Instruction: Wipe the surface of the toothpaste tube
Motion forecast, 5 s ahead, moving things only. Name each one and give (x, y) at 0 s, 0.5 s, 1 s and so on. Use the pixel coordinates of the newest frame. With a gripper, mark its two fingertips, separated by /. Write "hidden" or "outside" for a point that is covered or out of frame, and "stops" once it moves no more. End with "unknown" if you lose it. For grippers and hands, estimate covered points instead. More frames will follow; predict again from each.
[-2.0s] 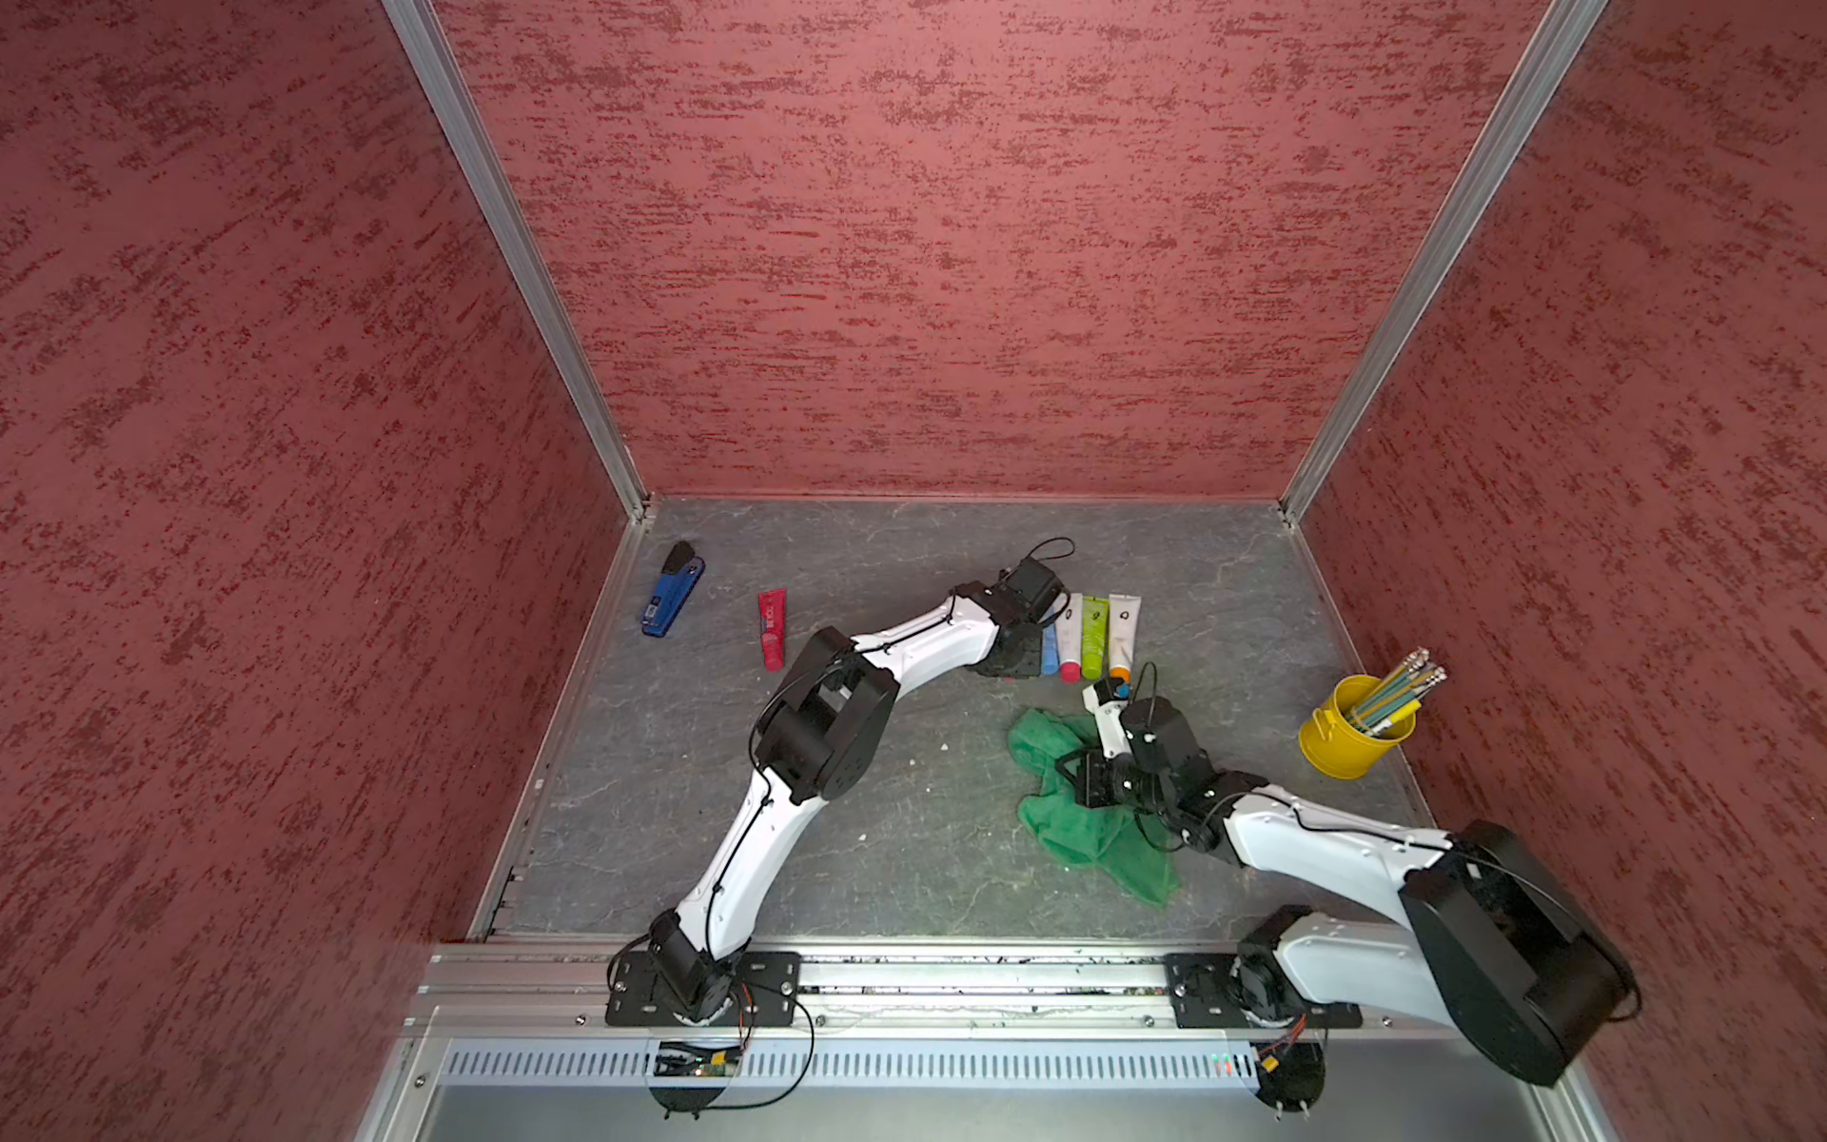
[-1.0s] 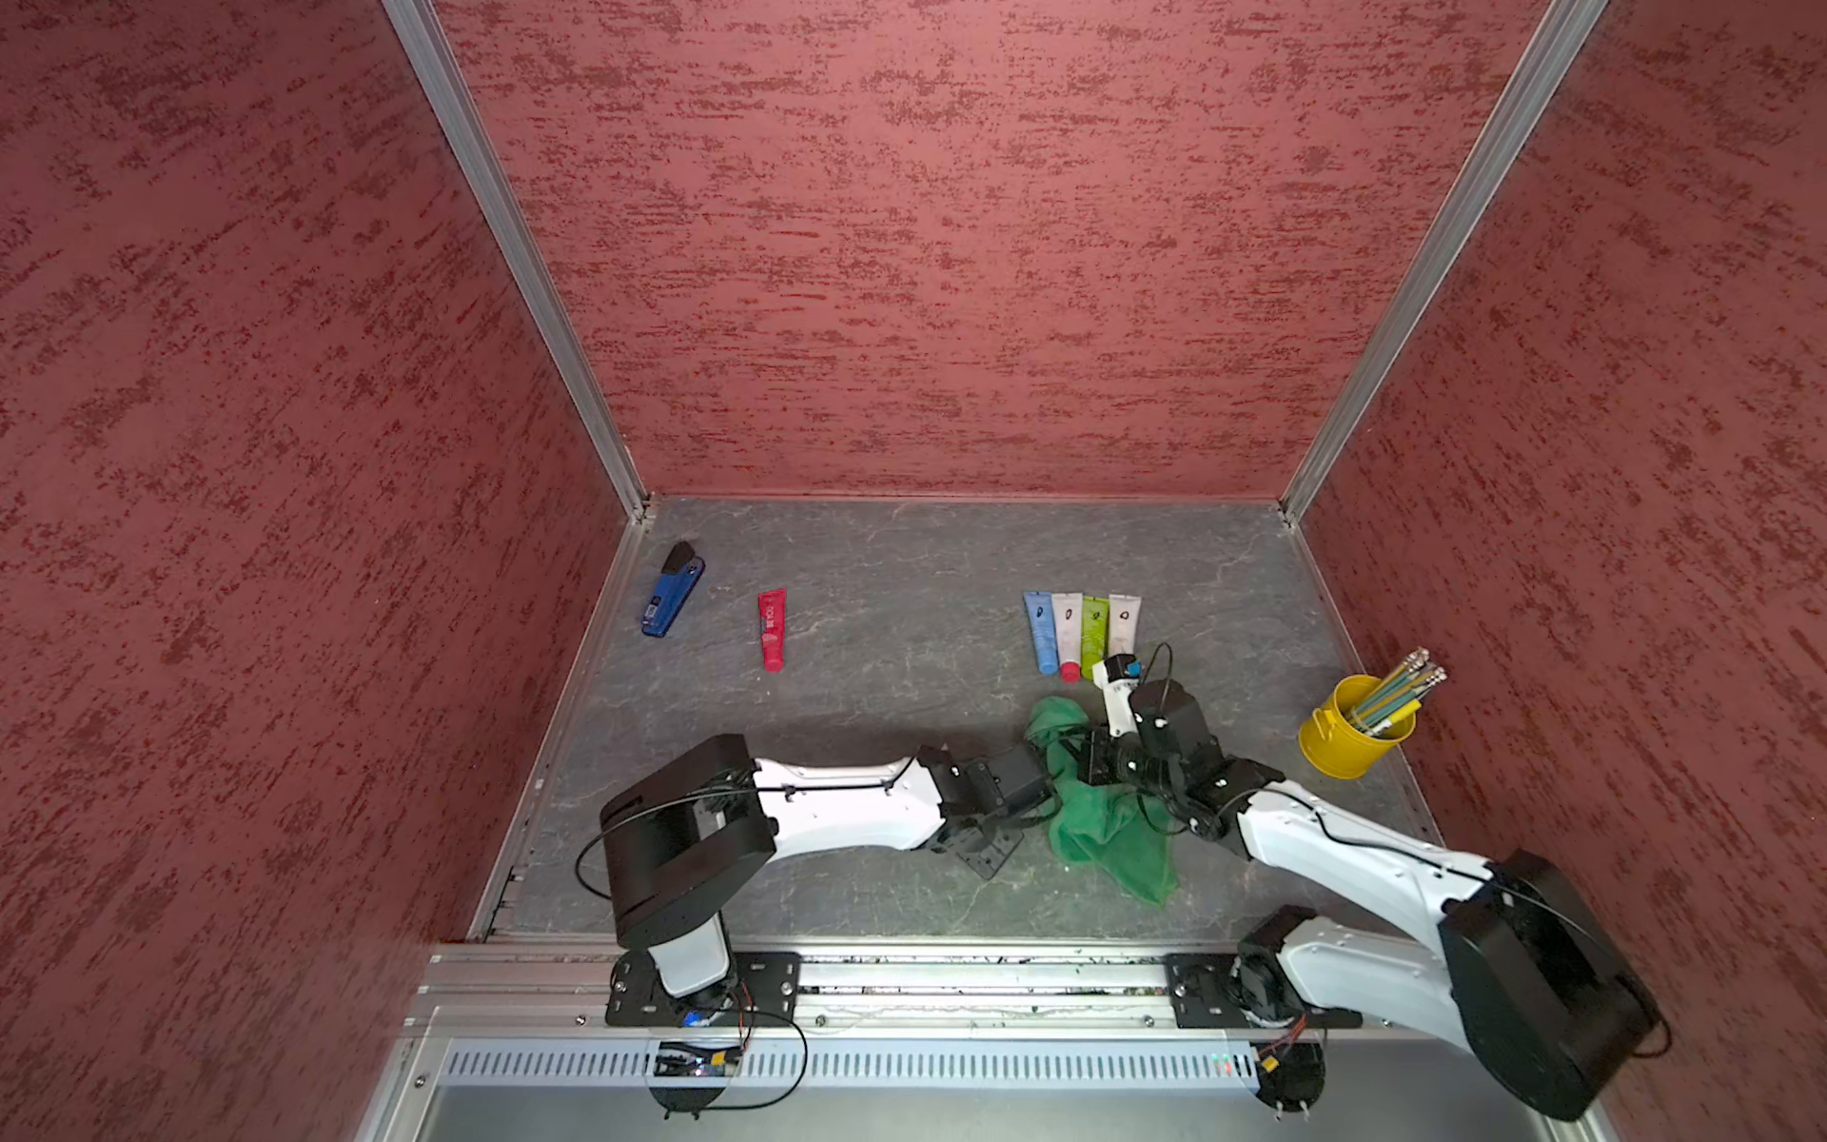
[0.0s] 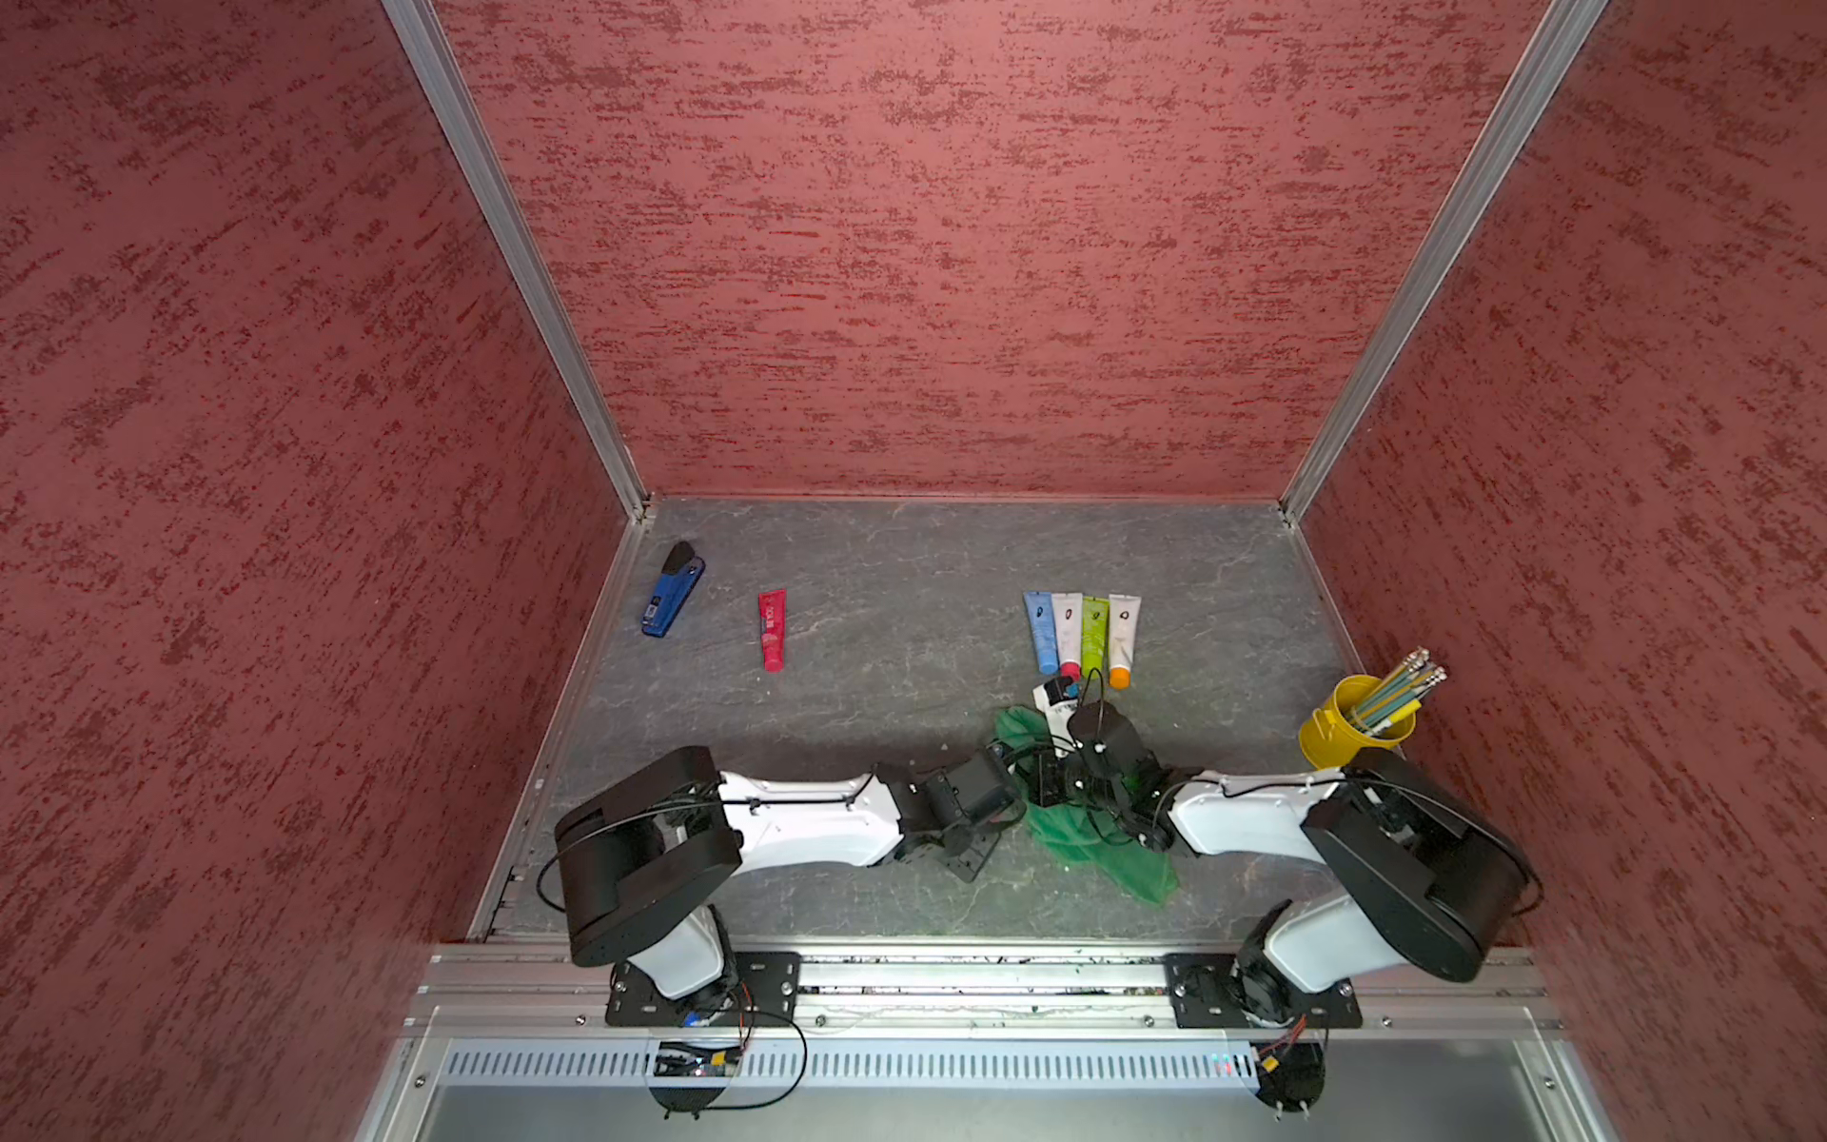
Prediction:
robot's right gripper: (1012, 762)/(1016, 761) (998, 780)/(1001, 779) (1042, 752)/(1045, 752) (1002, 769)/(1005, 769) (1013, 758)/(1016, 758) (1006, 798)/(1009, 798) (991, 790)/(995, 789) (1049, 747)/(1053, 747) (1002, 775)/(1005, 774) (993, 767)/(996, 766) (1033, 733)/(1037, 732)

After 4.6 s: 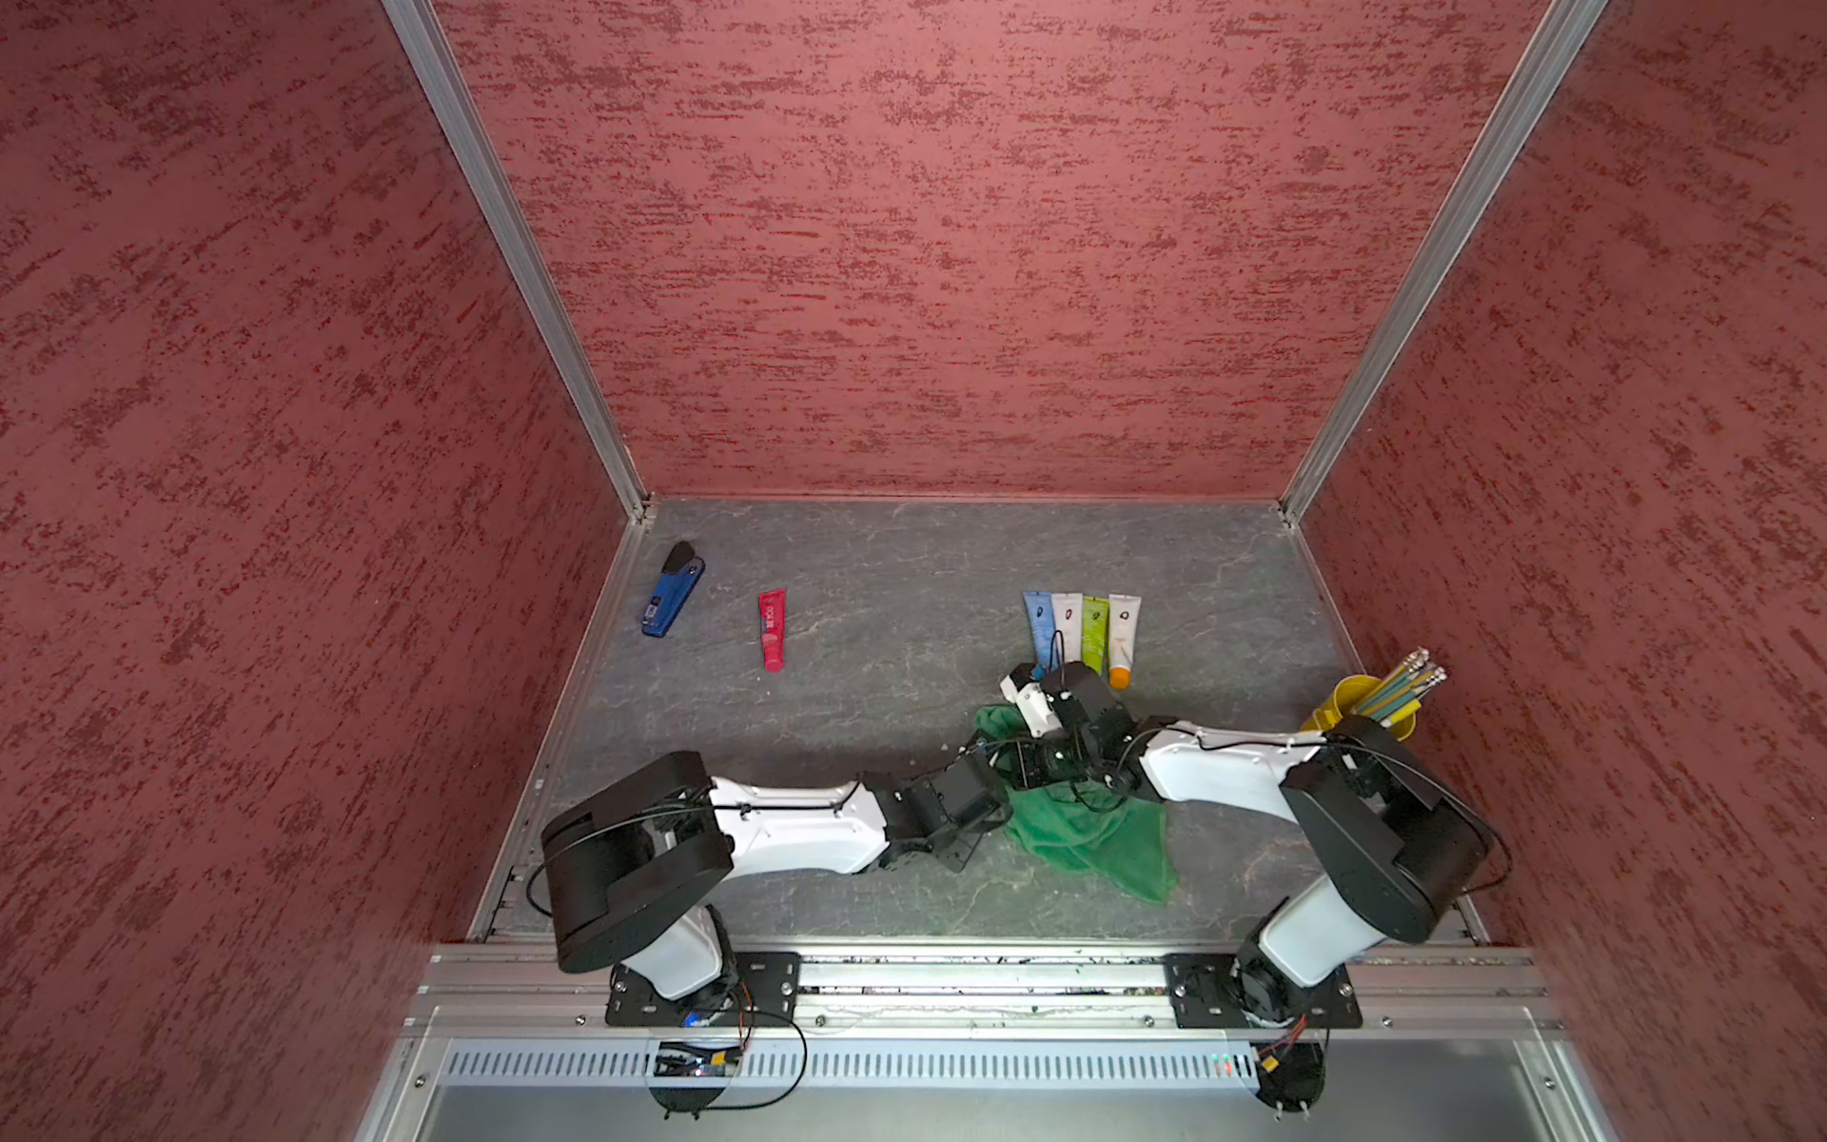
robot's left gripper: (950, 812)/(966, 823) (956, 819)/(970, 830) (956, 819)/(971, 830) (956, 819)/(971, 831) (955, 819)/(970, 831) (952, 819)/(967, 831) (955, 817)/(969, 829) (938, 819)/(955, 830) (931, 782)/(956, 790) stops
robot's right gripper: (996, 760)/(999, 760) (1029, 741)/(1033, 741) (996, 773)/(999, 772) (1017, 749)/(1020, 749) (1024, 757)/(1027, 756) (990, 789)/(993, 788) (1023, 761)/(1026, 761) (1077, 755)/(1081, 755) stops

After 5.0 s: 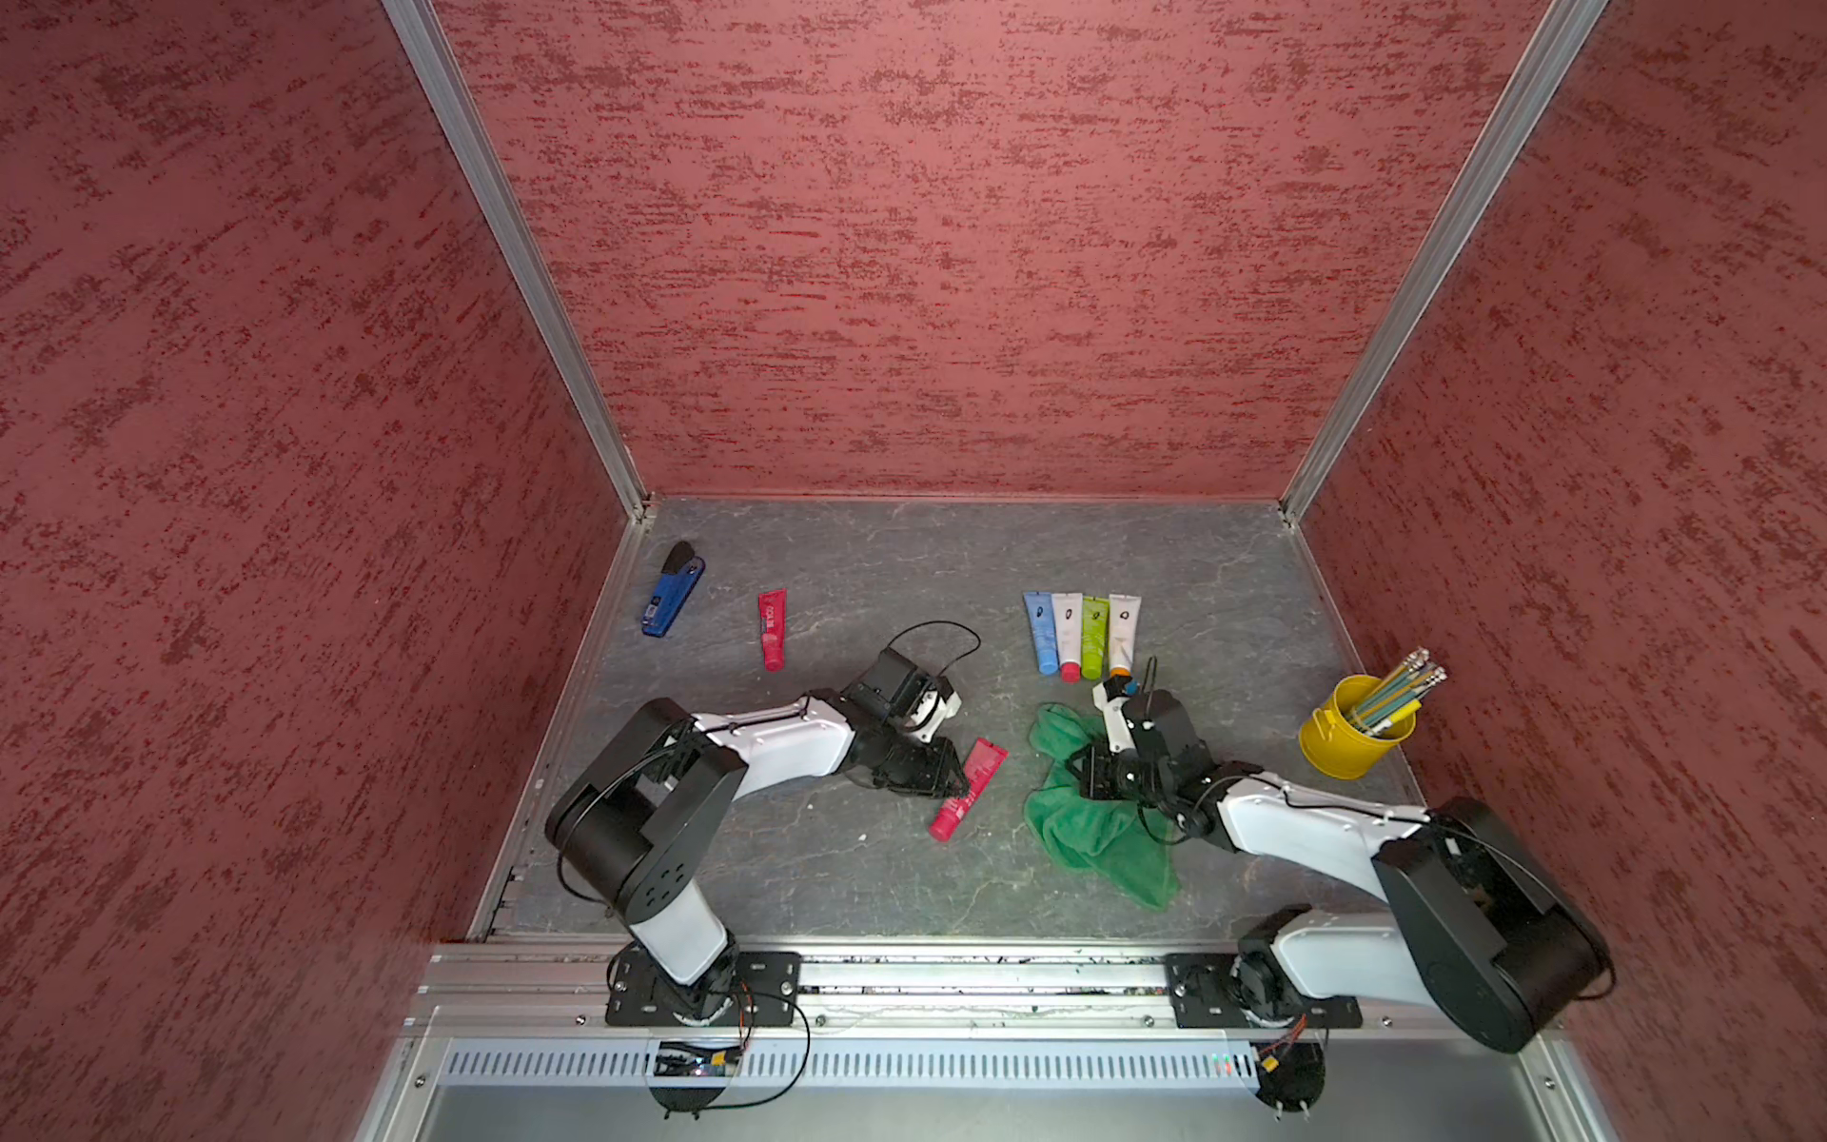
red toothpaste tube: (968, 788) (971, 791) (948, 788) (932, 772) (919, 758) hidden (916, 757) (948, 759) (985, 799) stops
robot's left gripper: (951, 789)/(968, 791) (957, 798)/(969, 802) (938, 789)/(944, 791) (880, 749)/(885, 751) (908, 759)/(924, 770) (888, 750)/(930, 765) (884, 798)/(907, 803) (919, 799)/(935, 805) (948, 837)/(971, 853) stops
robot's right gripper: (1072, 761)/(1076, 761) (1072, 761)/(1075, 761) (1071, 761)/(1075, 761) (1069, 762)/(1073, 762) (1069, 762)/(1072, 762) (1069, 762)/(1072, 762) (1067, 761)/(1070, 761) (1060, 721)/(1063, 721) (1041, 725)/(1045, 724) (1025, 760)/(1028, 760) (1006, 769)/(1009, 769)

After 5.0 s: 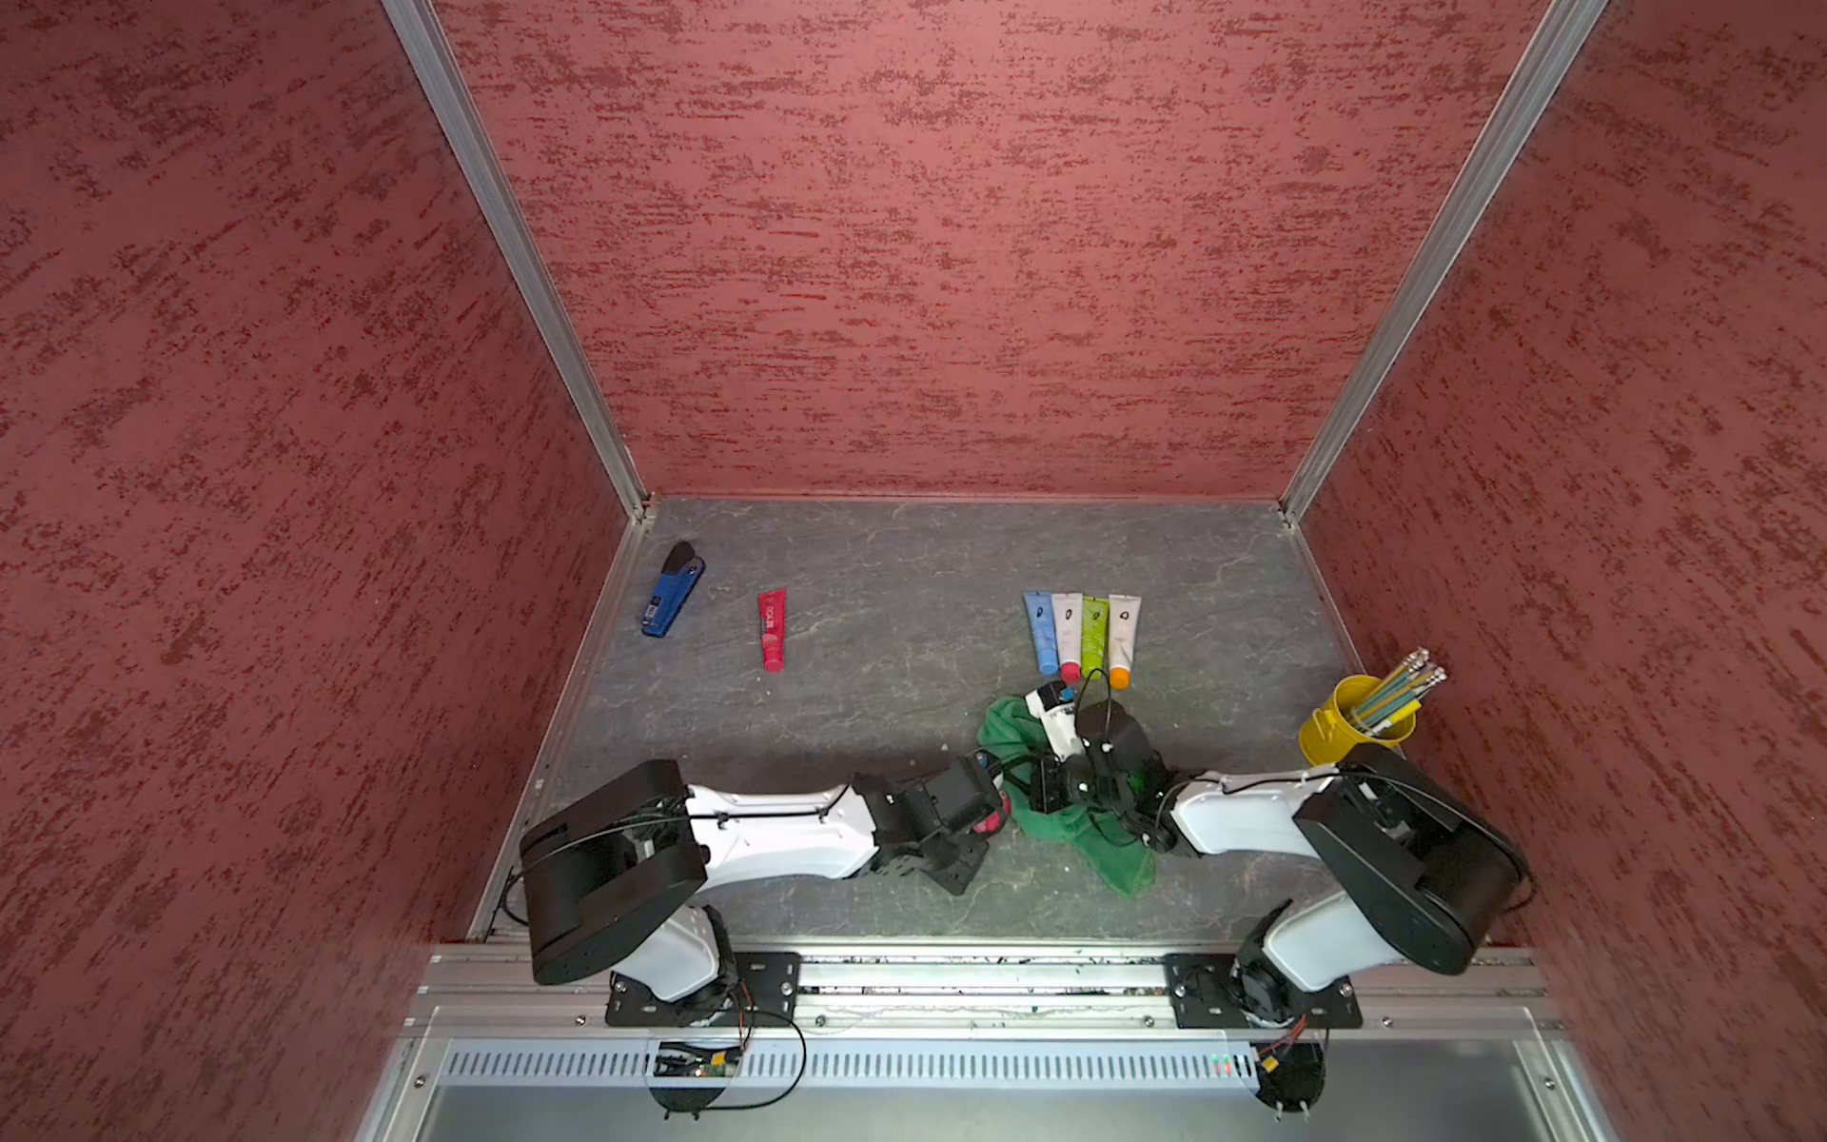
robot's right gripper: (1003, 772)/(1005, 771) (974, 807)/(976, 806) (1021, 757)/(1025, 757) (1024, 777)/(1027, 777) (990, 802)/(993, 801) (1015, 768)/(1018, 767) (997, 781)/(1000, 780) (992, 784)/(995, 784) (1035, 754)/(1039, 754) (996, 767)/(999, 766) (989, 773)/(992, 772)

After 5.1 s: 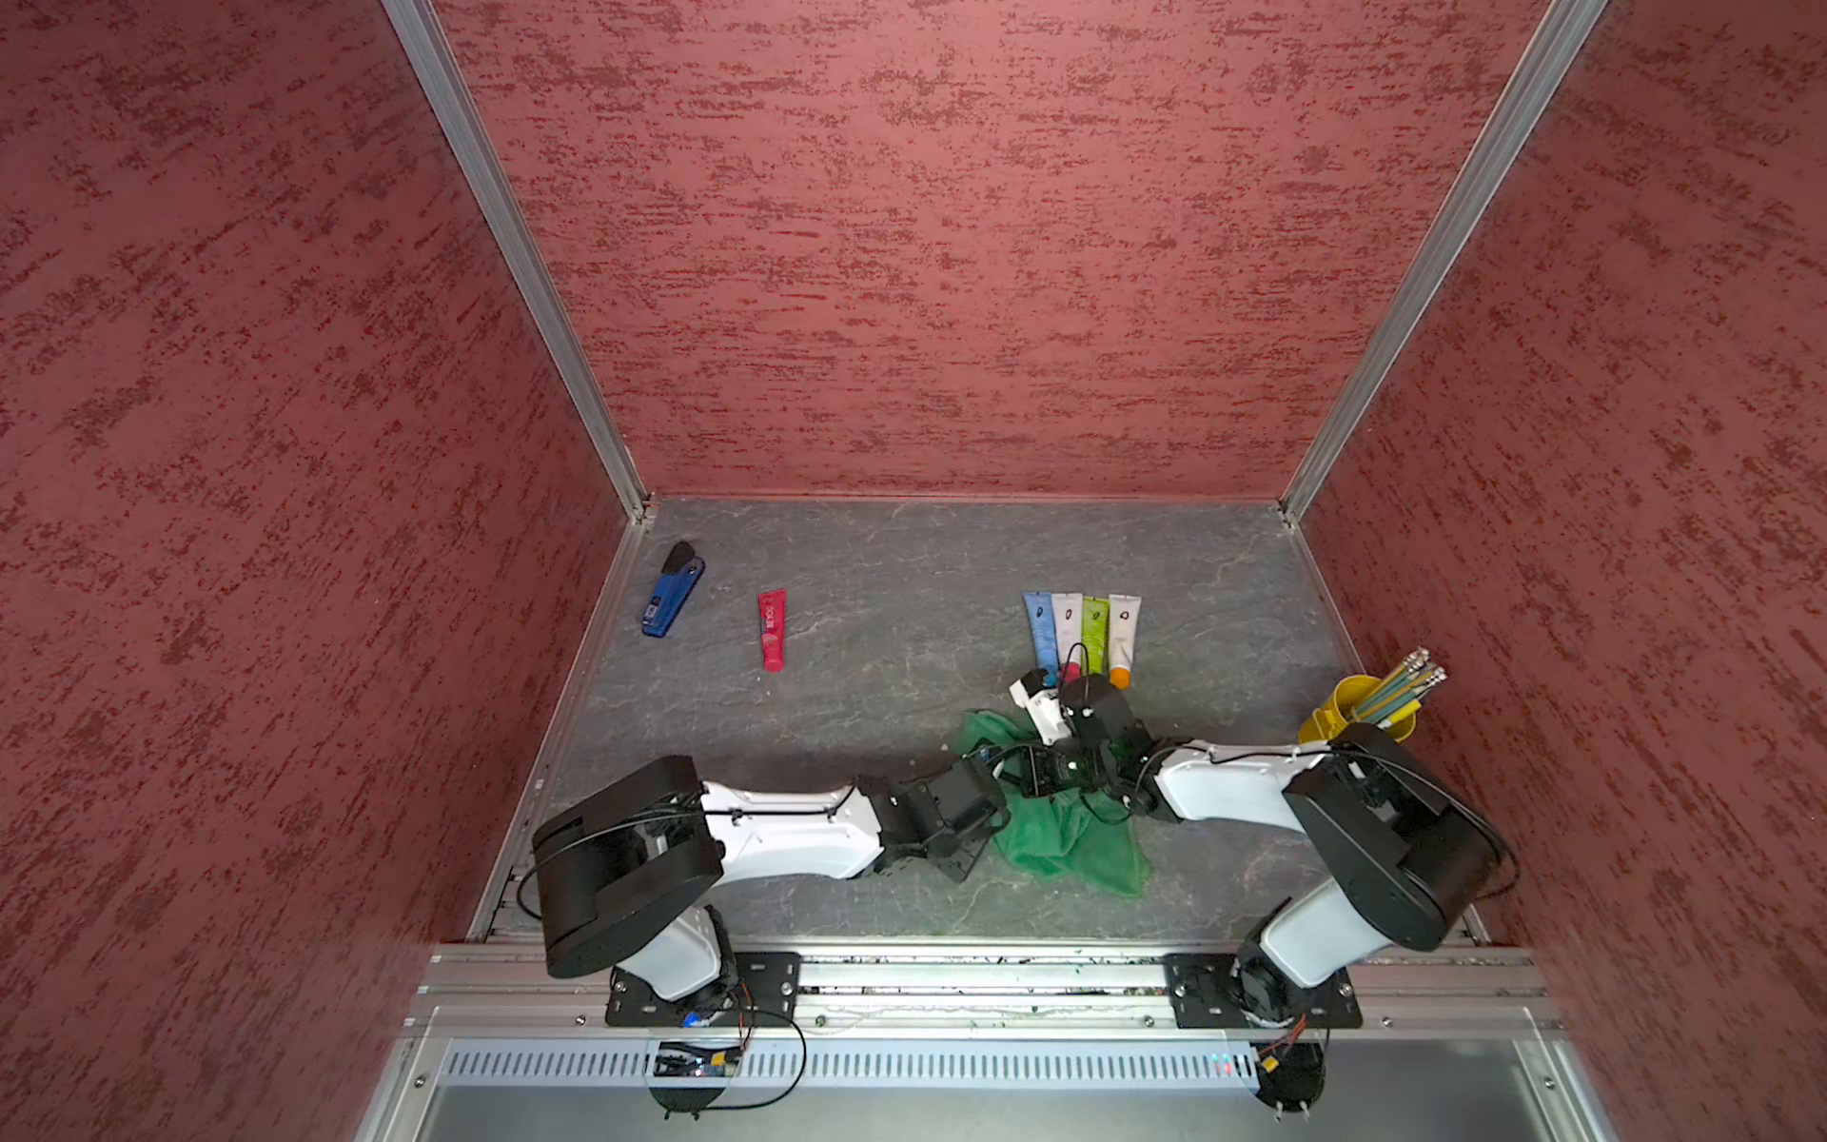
red toothpaste tube: hidden hidden hidden hidden hidden (922, 734) (813, 640) (799, 628) hidden hidden (796, 637)
robot's left gripper: (958, 825)/(973, 836) (961, 827)/(976, 838) (961, 826)/(976, 838) (961, 825)/(975, 837) (960, 826)/(974, 838) (901, 771)/(918, 776) (812, 678)/(829, 675) (801, 665)/(819, 660) (808, 669)/(838, 664) (819, 641)/(847, 636) (813, 645)/(841, 639)
robot's right gripper: (998, 763)/(1001, 763) (1013, 762)/(1016, 762) (993, 783)/(996, 783) (1033, 755)/(1036, 755) (987, 793)/(990, 792) (1069, 735)/(1073, 735) (1079, 752)/(1083, 752) stops

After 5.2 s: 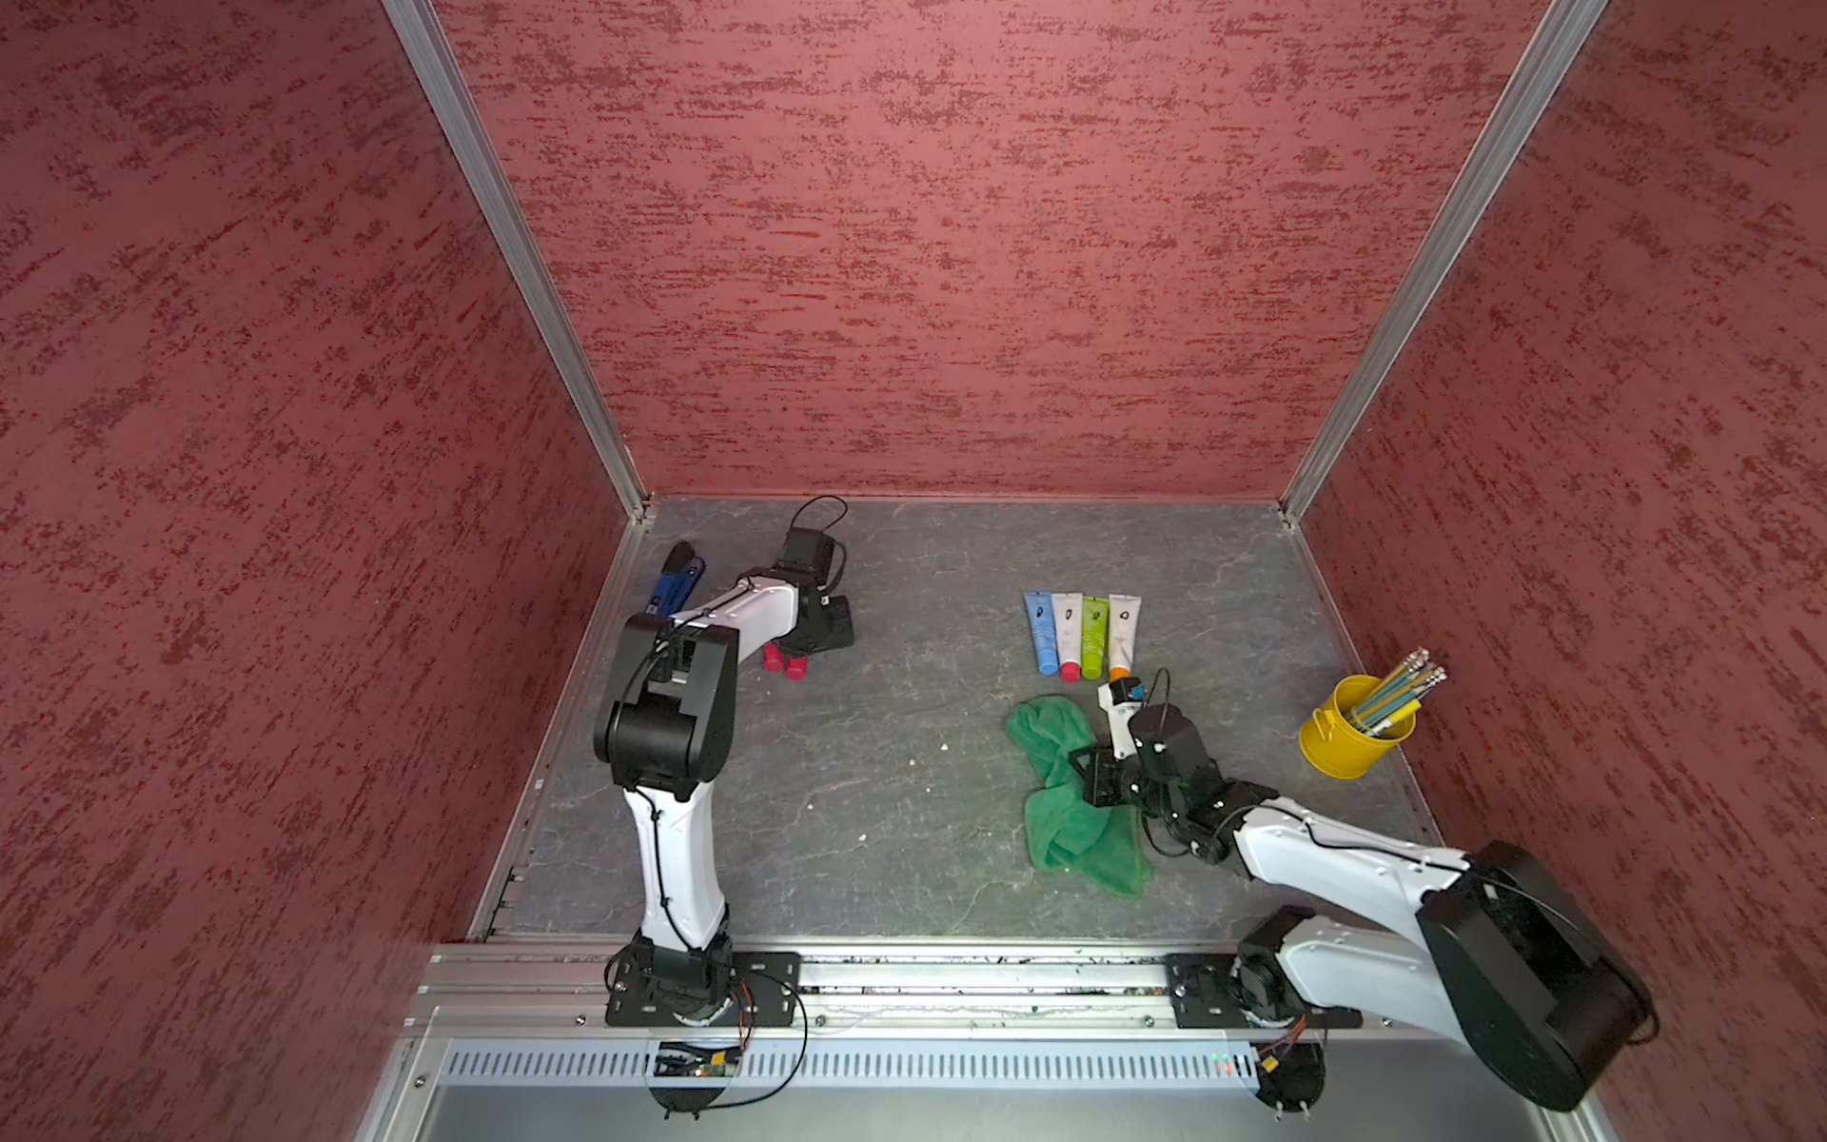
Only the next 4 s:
light blue toothpaste tube: (1042, 634) (1042, 634) (1042, 634) (1042, 634) (1042, 634) hidden hidden hidden (967, 794)
robot's left gripper: (816, 641)/(843, 635) (812, 638)/(842, 633) (970, 610)/(1010, 609) (1001, 647)/(1040, 646) (1019, 643)/(1056, 642) (1024, 649)/(1047, 649) (962, 695)/(980, 698) (935, 790)/(953, 797) (929, 821)/(960, 839)
robot's right gripper: (1075, 756)/(1079, 755) (1074, 757)/(1078, 756) (1068, 759)/(1072, 758) (1063, 755)/(1066, 755) (1060, 760)/(1063, 759) (1059, 760)/(1062, 759) (1060, 755)/(1064, 755) (1070, 746)/(1074, 745) (1031, 722)/(1035, 721)

